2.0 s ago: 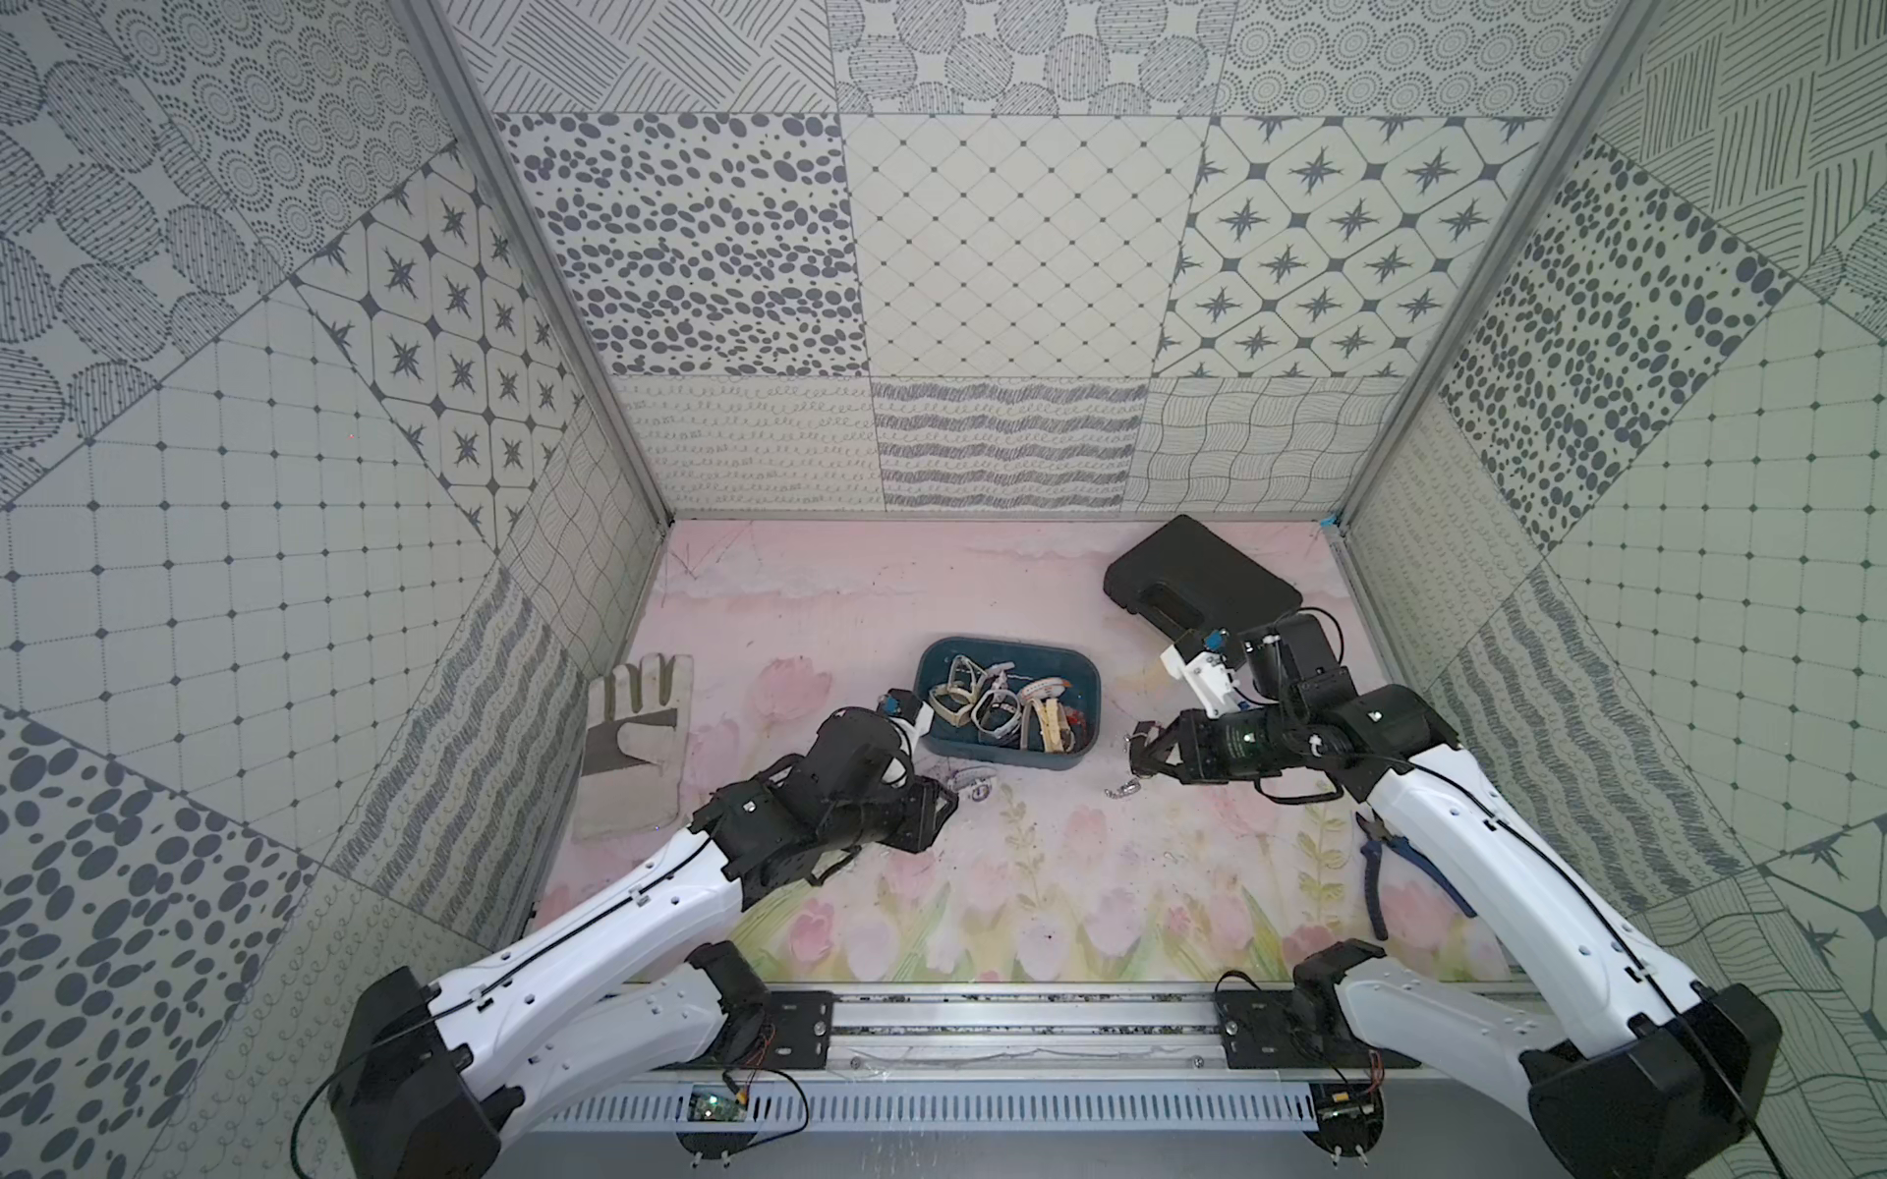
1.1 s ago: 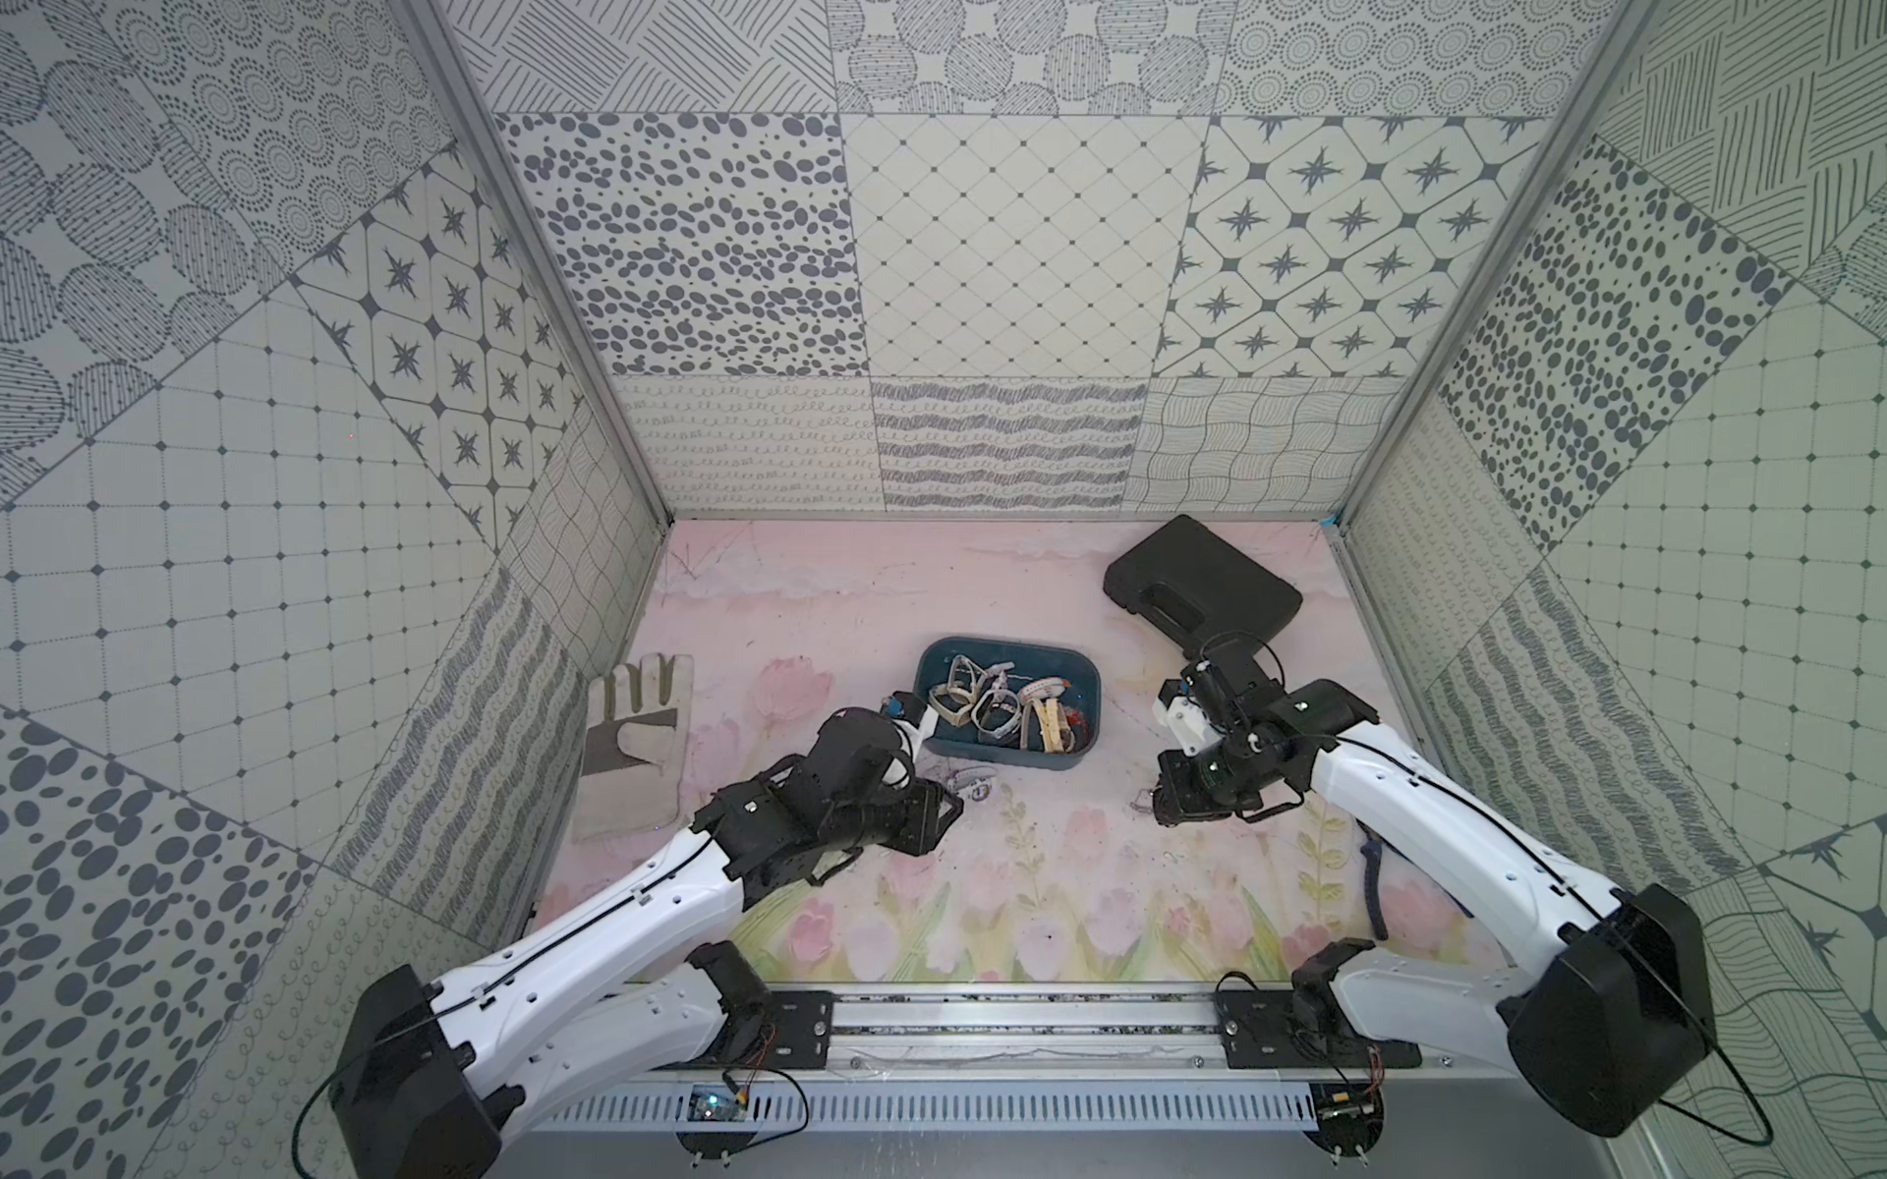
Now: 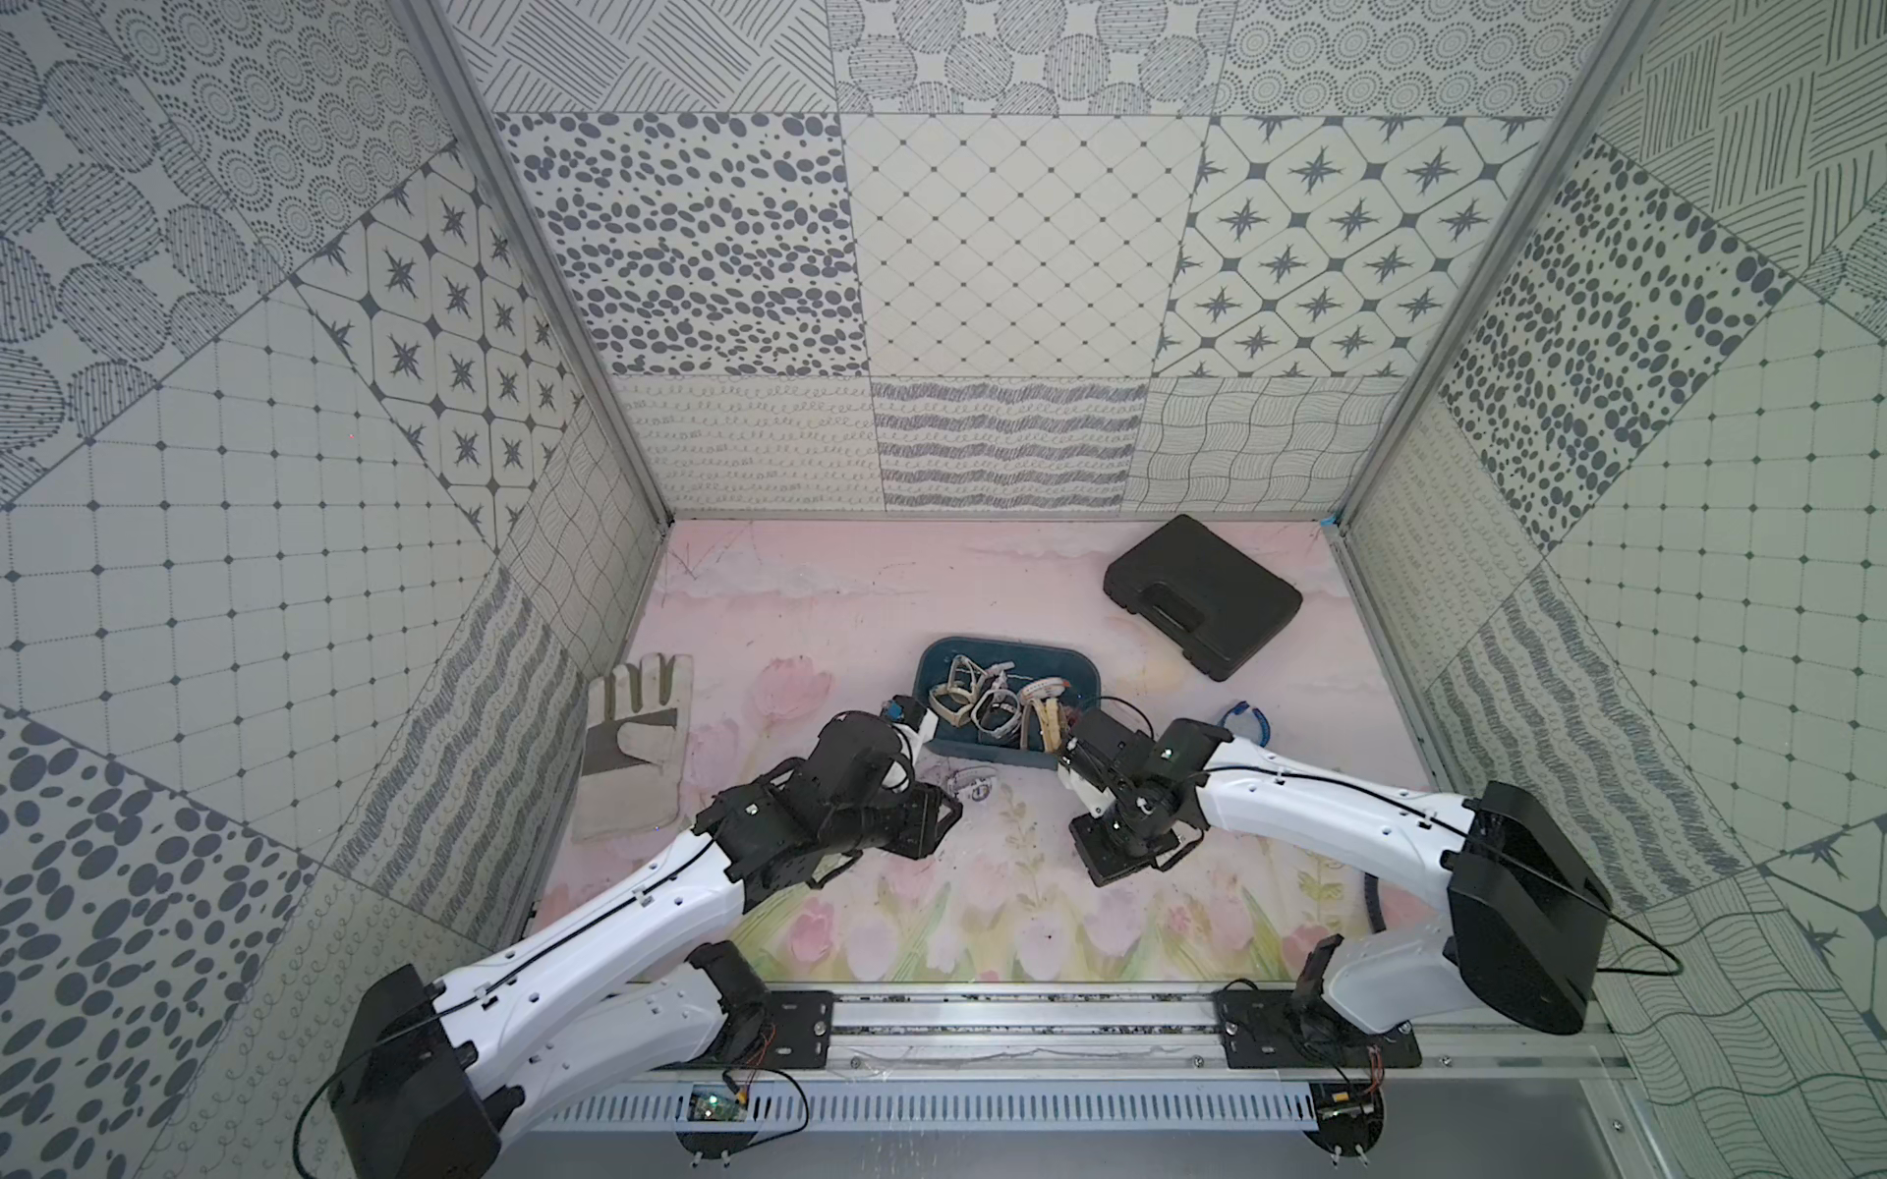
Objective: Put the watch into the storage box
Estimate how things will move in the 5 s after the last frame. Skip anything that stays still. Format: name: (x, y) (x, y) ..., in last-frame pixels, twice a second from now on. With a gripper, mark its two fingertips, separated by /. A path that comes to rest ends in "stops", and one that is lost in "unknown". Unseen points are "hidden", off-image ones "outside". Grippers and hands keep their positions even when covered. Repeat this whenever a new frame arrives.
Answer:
thin silver watch: hidden hidden (1088, 846) (1088, 846) (1088, 846) (1088, 846) (1083, 844) (1097, 811) (1119, 755) (1120, 709) (1101, 691)
dark brown watch: hidden hidden (1038, 861) (1038, 861) (1038, 861) (1038, 861) (1038, 861) (1042, 836) (1050, 805) stops
robot's right gripper: (1094, 871)/(1095, 870) (1034, 869)/(1040, 865) (1054, 855)/(1101, 832) (1113, 853)/(1156, 848) (1111, 841)/(1142, 839) (1117, 847)/(1139, 847) (1117, 848)/(1127, 848) (1130, 835)/(1133, 835) (1176, 756)/(1178, 756) (1171, 712)/(1174, 711) (1129, 669)/(1132, 669)

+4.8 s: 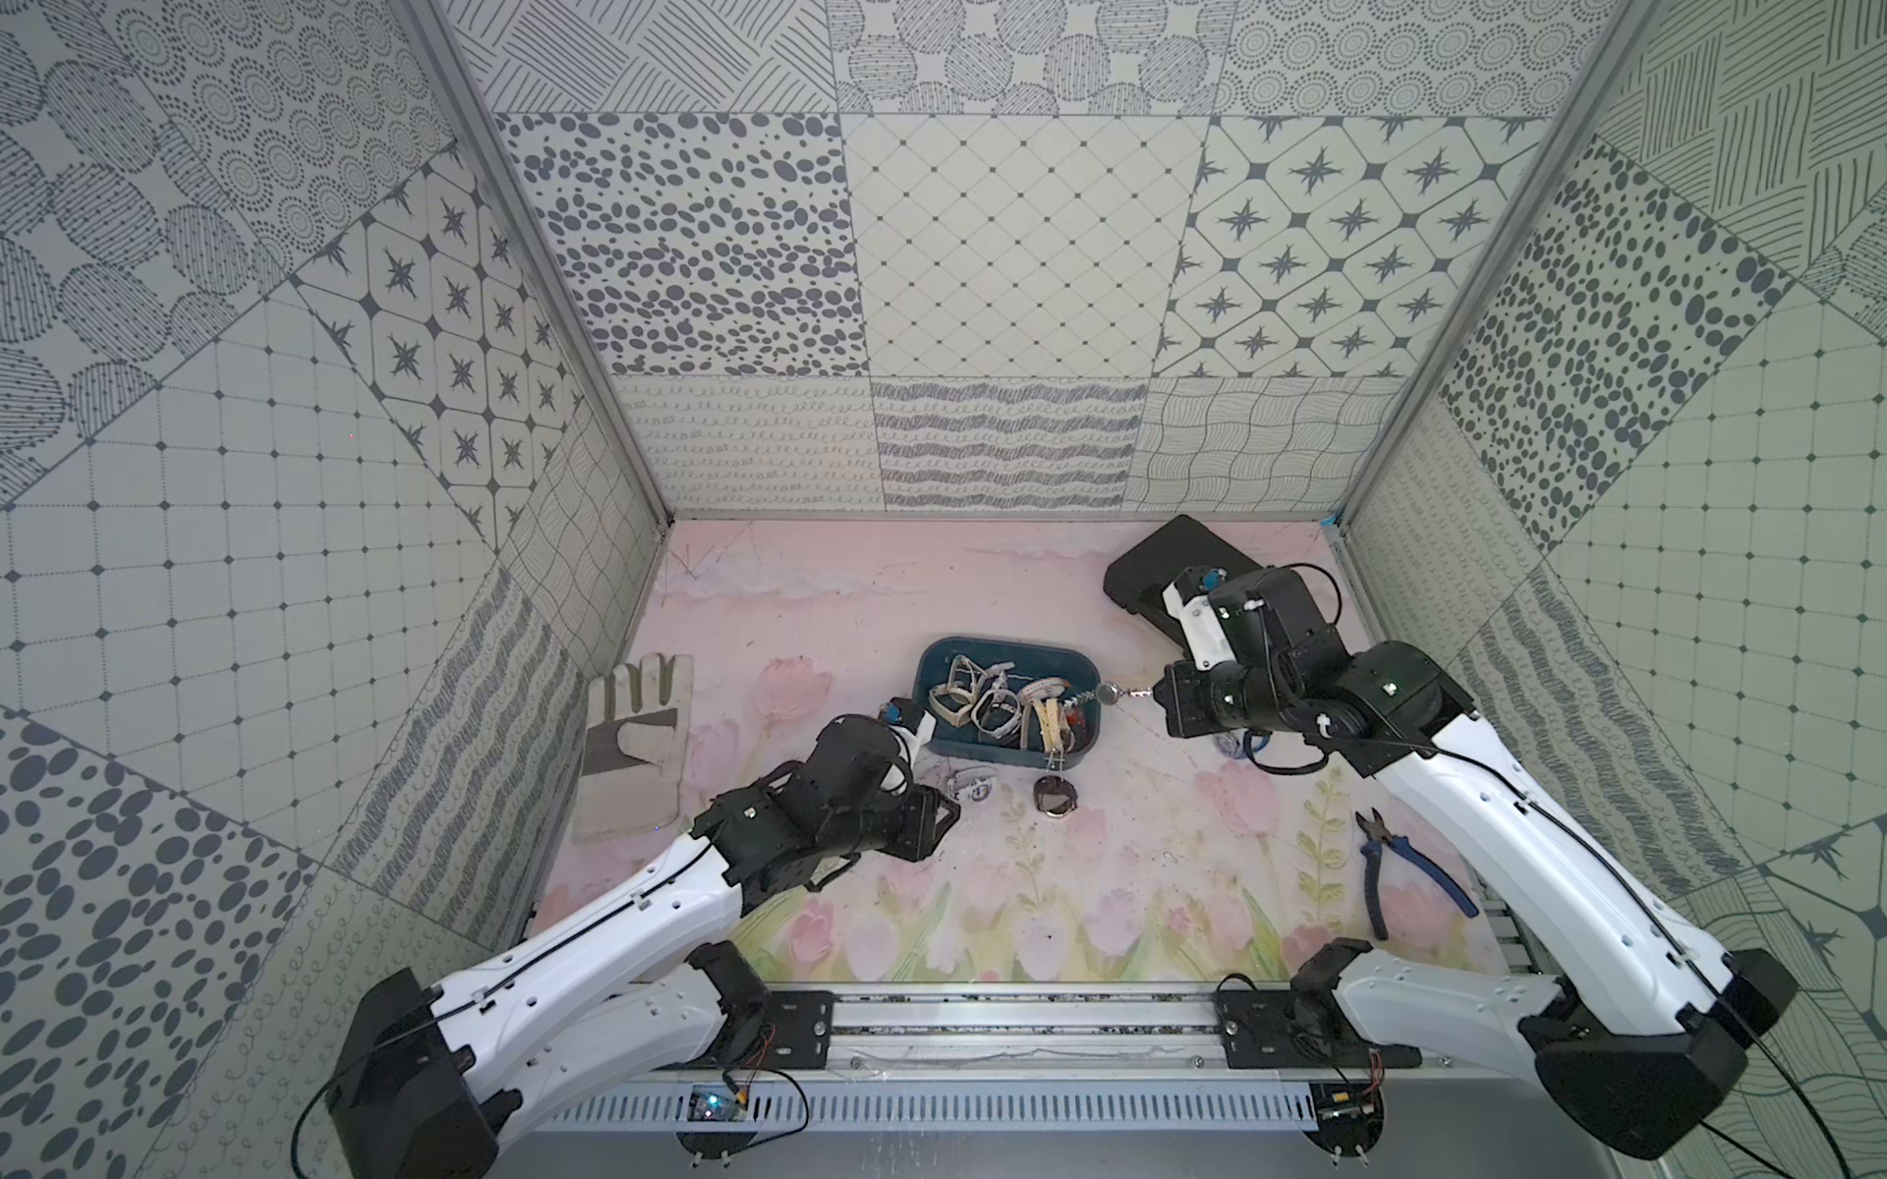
thin silver watch: (1112, 693) (1085, 688) (1058, 683) (1045, 683) stops
pale lilac watch: (967, 784) (967, 784) (967, 784) (968, 785) (970, 786) (973, 787) (973, 784) (973, 781) (976, 737) (988, 702) (1002, 687)
robot's left gripper: (931, 806)/(958, 813) (930, 803)/(956, 810) (928, 801)/(955, 808) (924, 805)/(957, 812) (927, 804)/(963, 812) (928, 779)/(960, 778) (941, 776)/(966, 775) (957, 779)/(960, 779) (955, 733)/(958, 733) (973, 684)/(976, 685) (996, 674)/(999, 675)
robot's right gripper: (1155, 693)/(1157, 692) (1082, 639)/(1084, 639) (1029, 660)/(1031, 660) (1044, 669)/(1073, 668) (1064, 656)/(1098, 652) (1088, 700)/(1124, 693) (1092, 703)/(1128, 695) (1092, 703)/(1128, 695) (1094, 717)/(1130, 708) (1100, 743)/(1137, 735) (1100, 777)/(1136, 770)

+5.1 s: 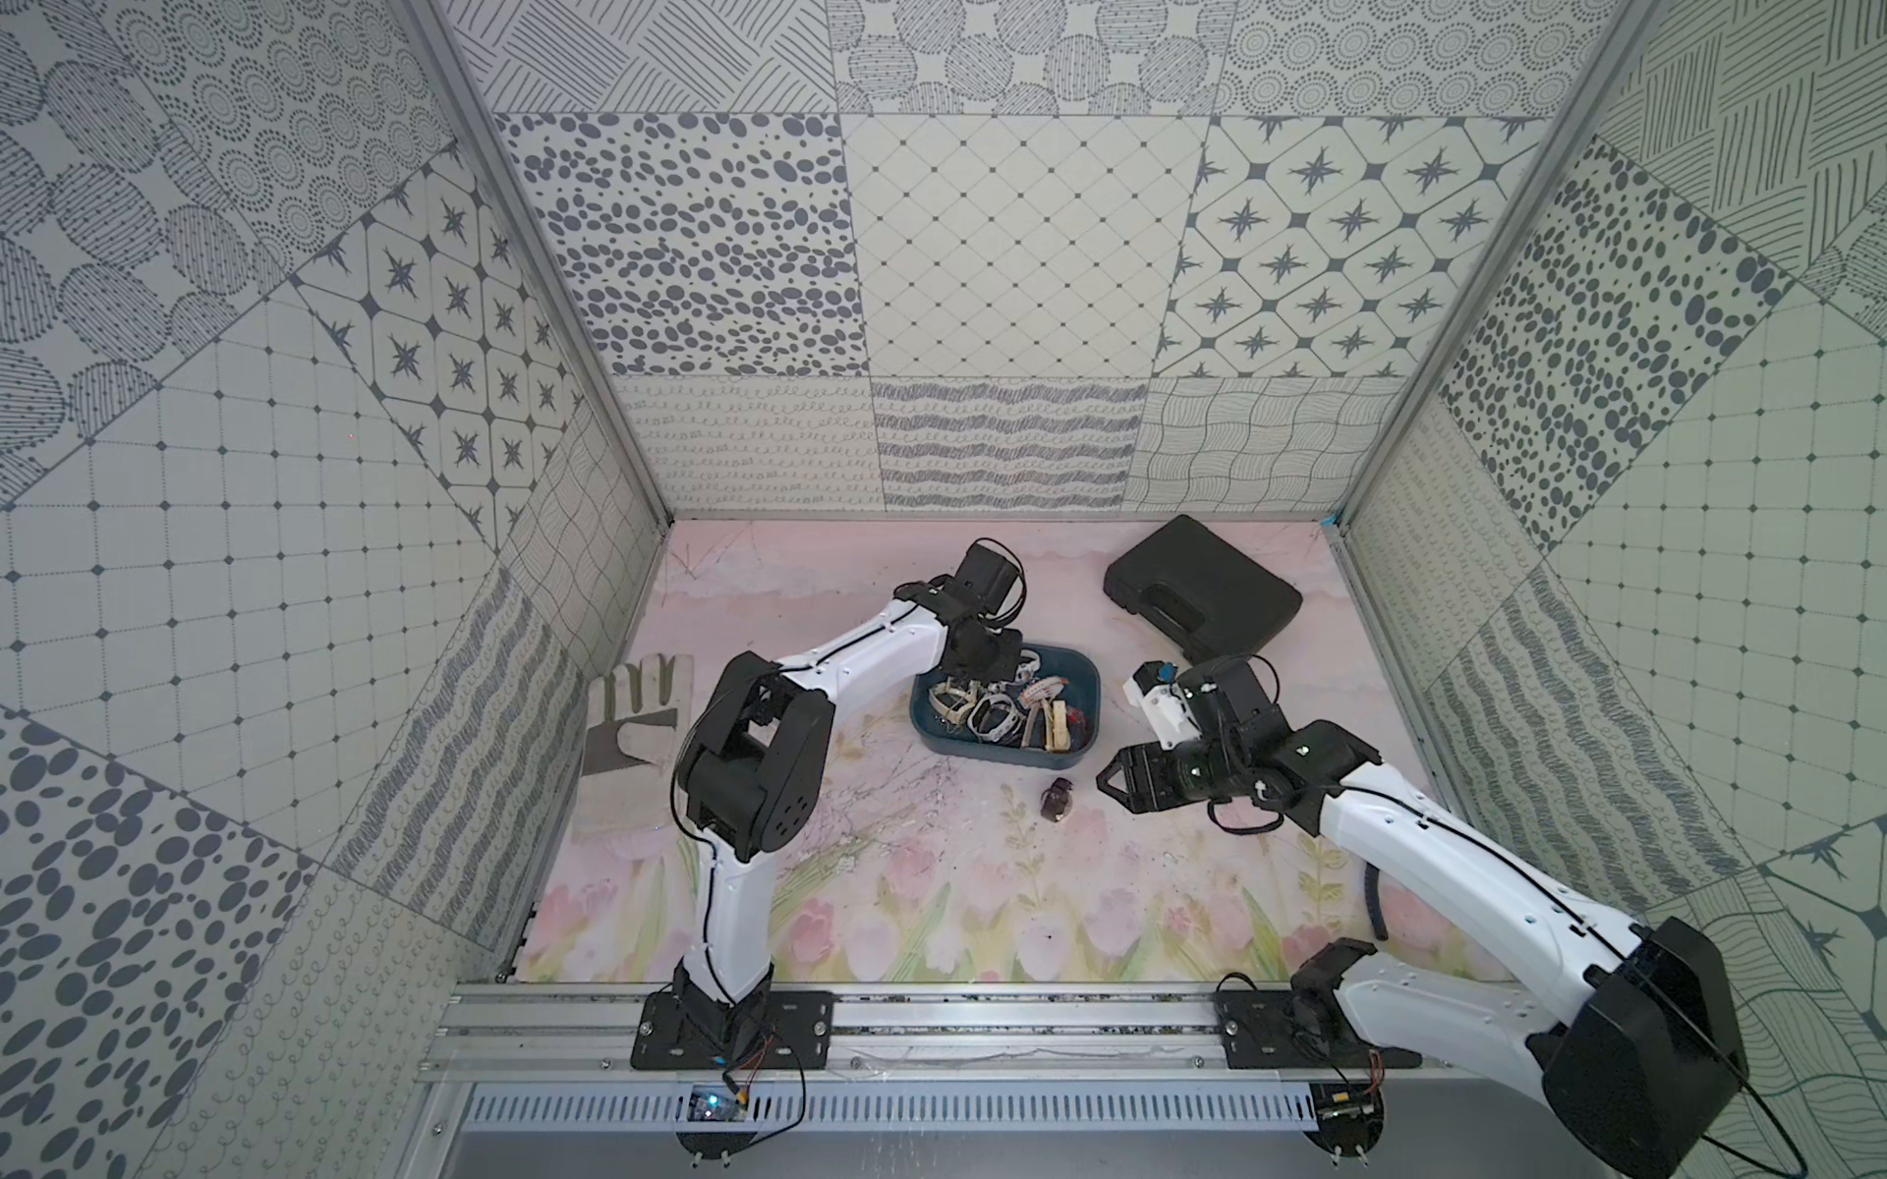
robot's left gripper: (1001, 667)/(1004, 668) (1004, 665)/(1012, 667) (988, 634)/(1022, 641) (953, 682)/(988, 688) (916, 751)/(951, 757) (912, 758)/(947, 763) (912, 759)/(947, 764) (911, 760)/(946, 765) (910, 763)/(945, 768) (903, 784)/(937, 787) (898, 799)/(931, 802)
robot's right gripper: (1097, 784)/(1134, 776) (1102, 789)/(1139, 782) (1095, 809)/(1131, 801) (1053, 857)/(1085, 842) (1029, 824)/(1061, 809) (1033, 818)/(1056, 806) (1039, 807)/(1046, 803) (1043, 803)/(1045, 802) (1057, 799)/(1059, 798) (1027, 750)/(1029, 749) (1009, 722)/(1011, 721)

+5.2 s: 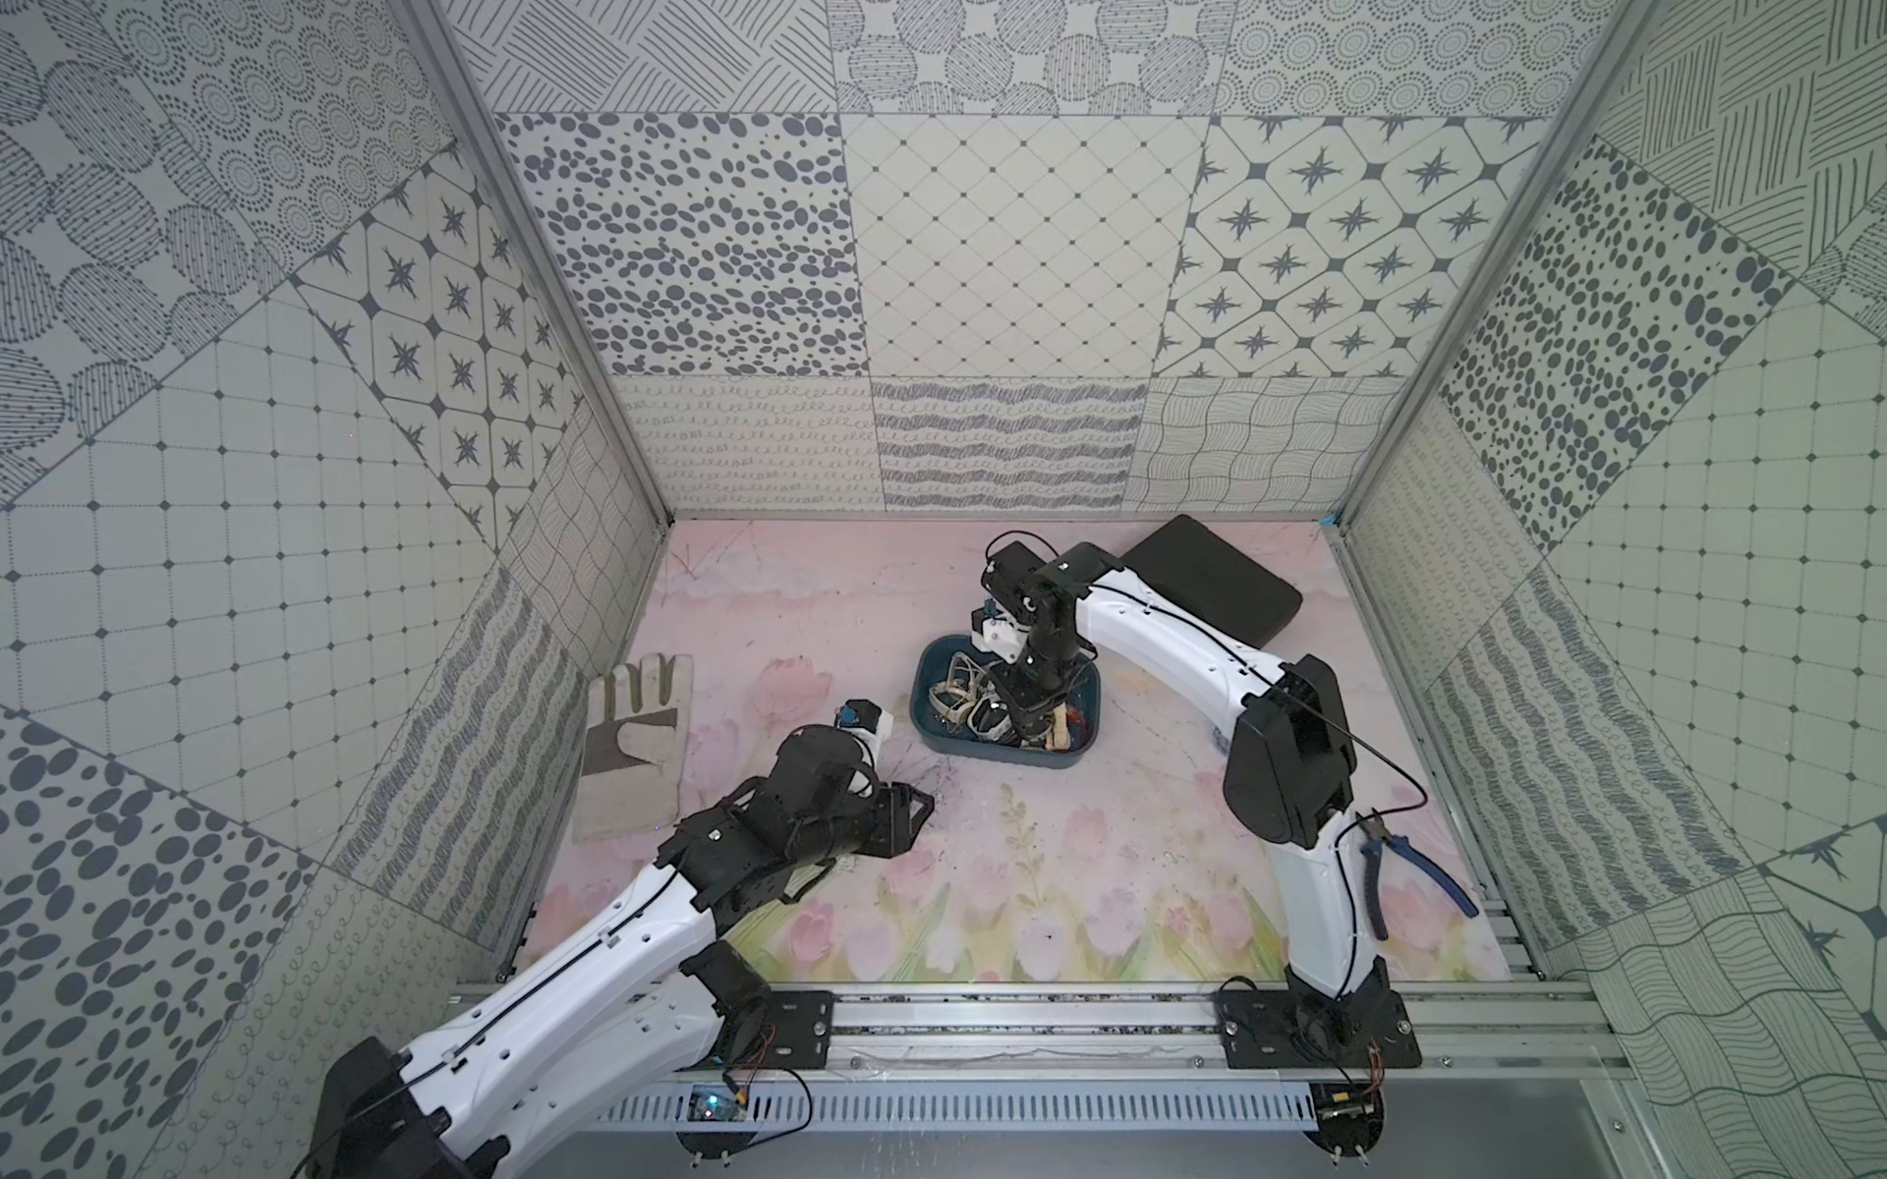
robot's right gripper: (1015, 724)/(1016, 723) (1019, 737)/(1021, 737) (1008, 745)/(1010, 744) (1002, 744)/(1024, 734) (1020, 729)/(1044, 718) (997, 727)/(998, 727) (977, 716)/(978, 715) (1008, 741)/(1009, 740) (1044, 701)/(1049, 700) (1072, 702)/(1077, 702) (1056, 710)/(1062, 710)

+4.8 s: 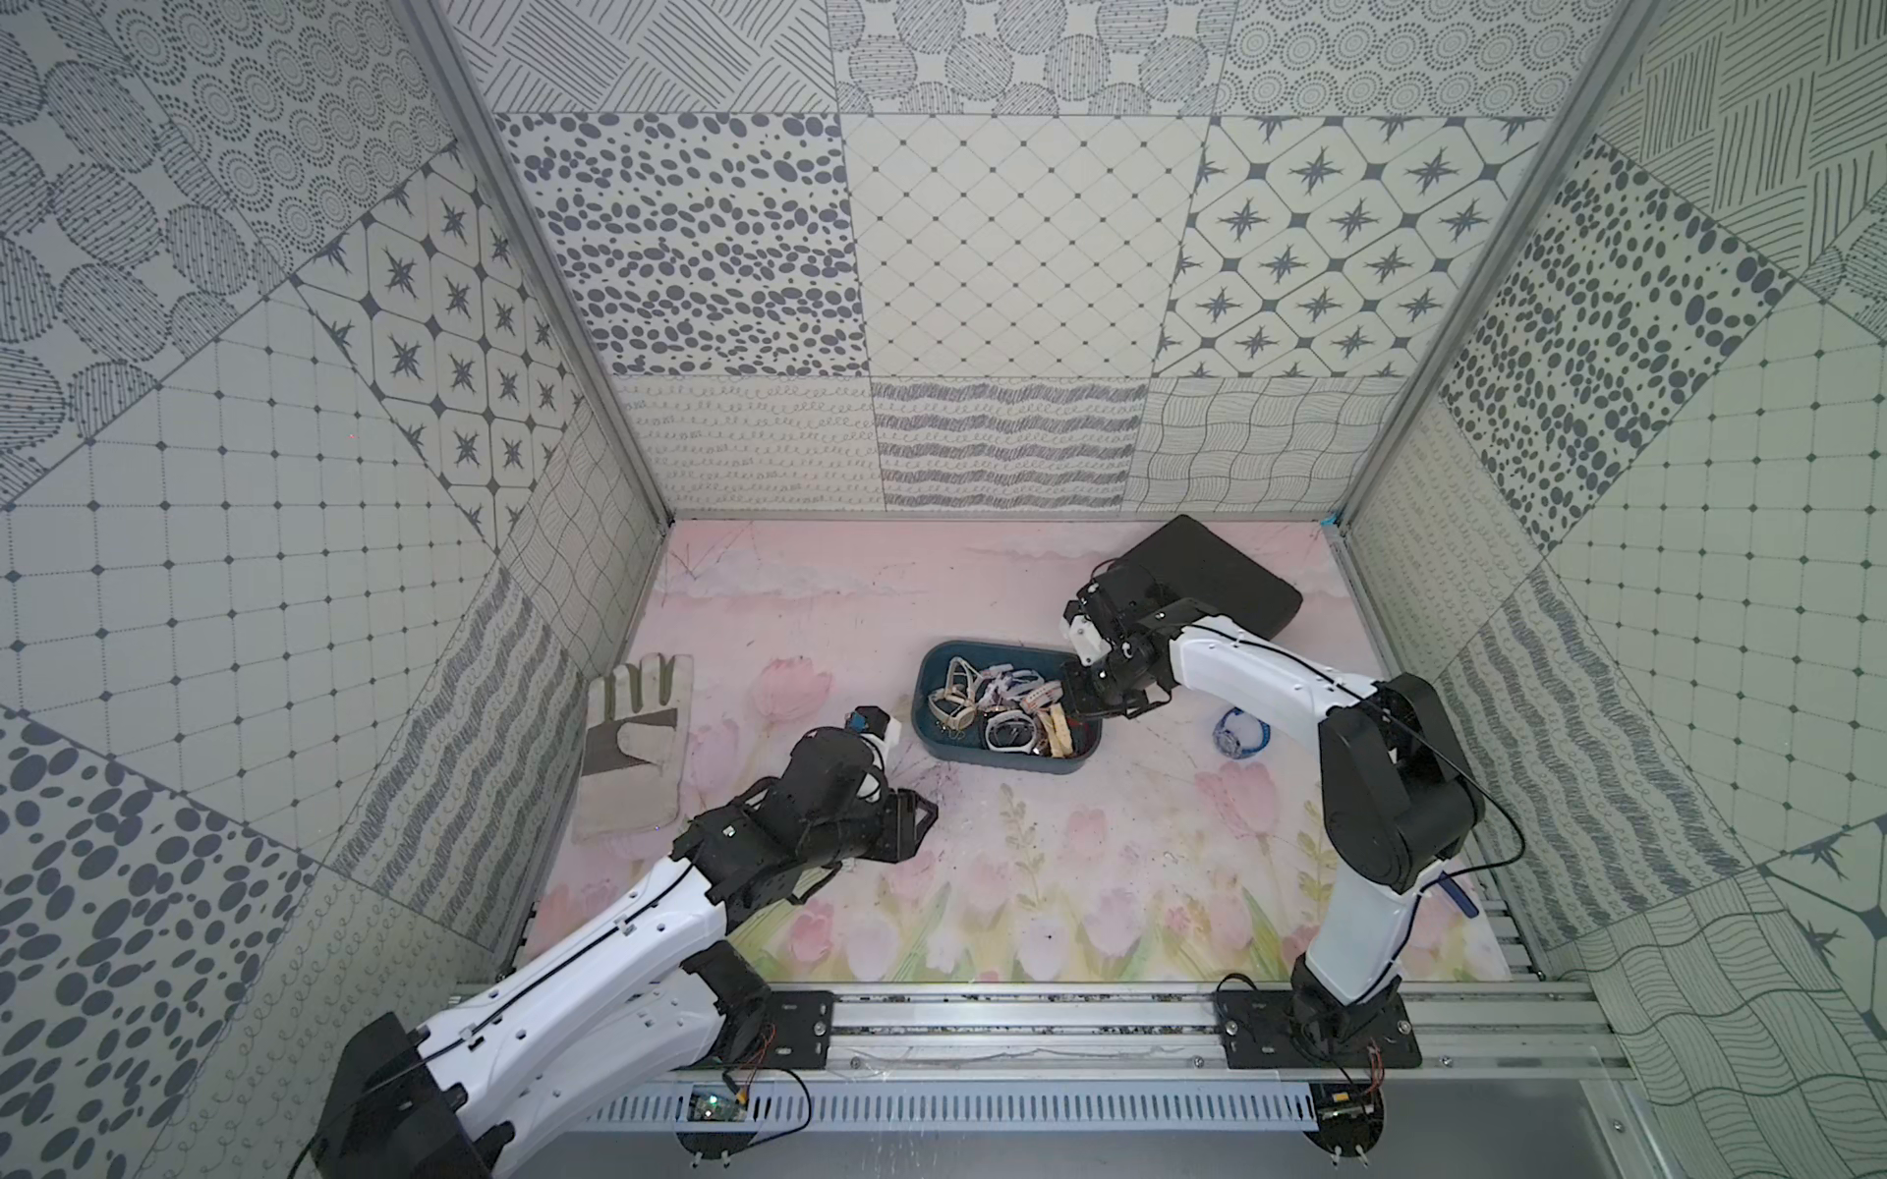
blue watch: (1241, 728) (1241, 728) (1241, 728) hidden (1241, 728) (1241, 728) (1241, 728) (1241, 728) (1248, 730) (1193, 693) (1032, 660)
robot's left gripper: (903, 809)/(935, 813) (902, 810)/(934, 814) (859, 753)/(927, 753) (762, 704)/(832, 686) (736, 657)/(810, 642) (750, 648)/(823, 637) (756, 659)/(828, 649) stops
robot's right gripper: (1065, 711)/(1071, 710) (1057, 706)/(1063, 705) (1139, 679)/(1197, 681) (1207, 667)/(1283, 677) (1210, 638)/(1285, 649) (1226, 692)/(1286, 711) (1207, 691)/(1250, 706) (1204, 704)/(1243, 717) (1223, 713)/(1227, 714) (1174, 681)/(1177, 681) (985, 638)/(988, 637)

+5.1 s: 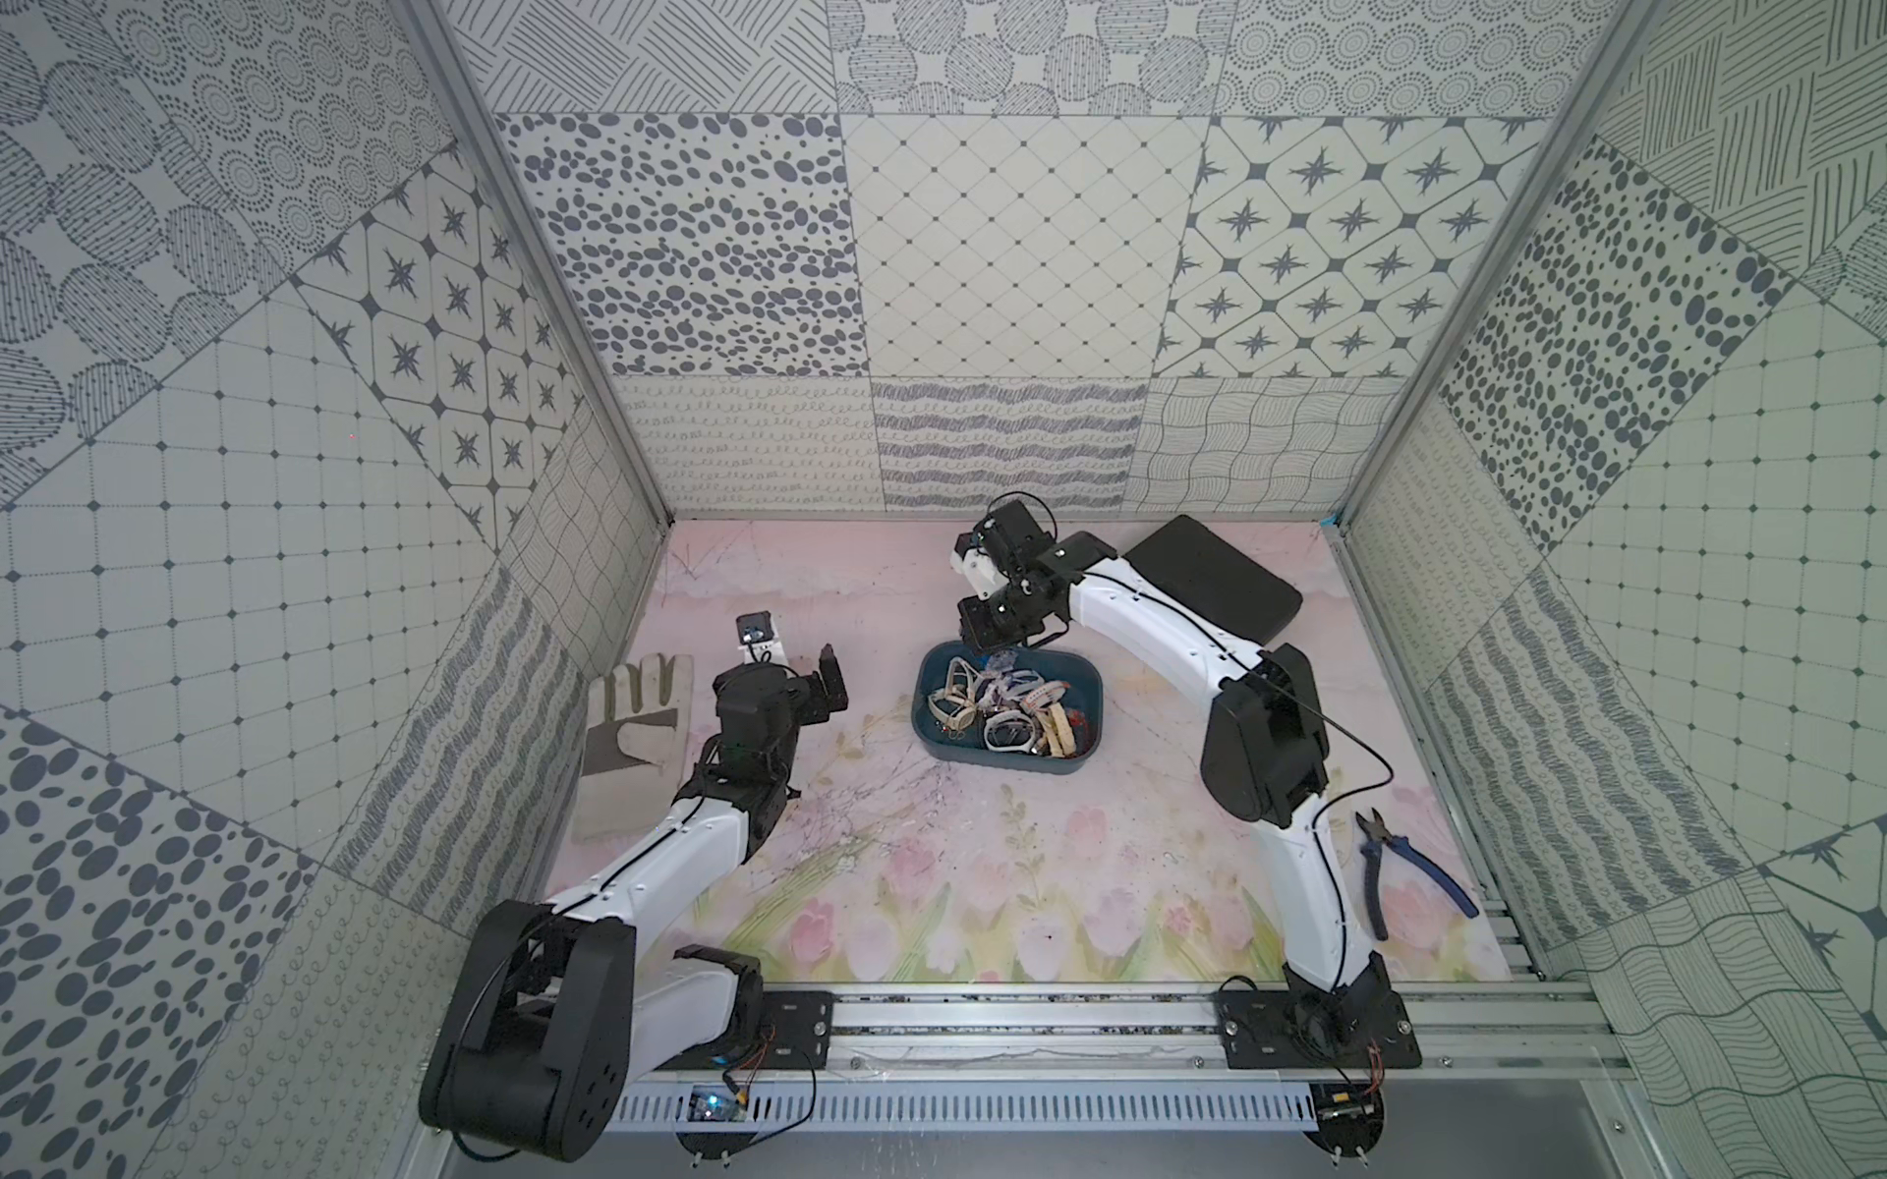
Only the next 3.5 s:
blue watch: (997, 654) (979, 675) stops
robot's left gripper: (756, 662)/(828, 651) (756, 662)/(828, 651) (756, 663)/(828, 651) (756, 663)/(828, 651) (756, 662)/(828, 651) (756, 661)/(828, 650) (755, 665)/(828, 653) (734, 695)/(808, 681)
robot's right gripper: (965, 640)/(967, 639) (954, 671)/(956, 670) (952, 678)/(954, 677) (948, 687)/(950, 687) (942, 699)/(961, 691) (948, 648)/(967, 640) (1080, 660)/(1120, 656) (1222, 695)/(1299, 702)

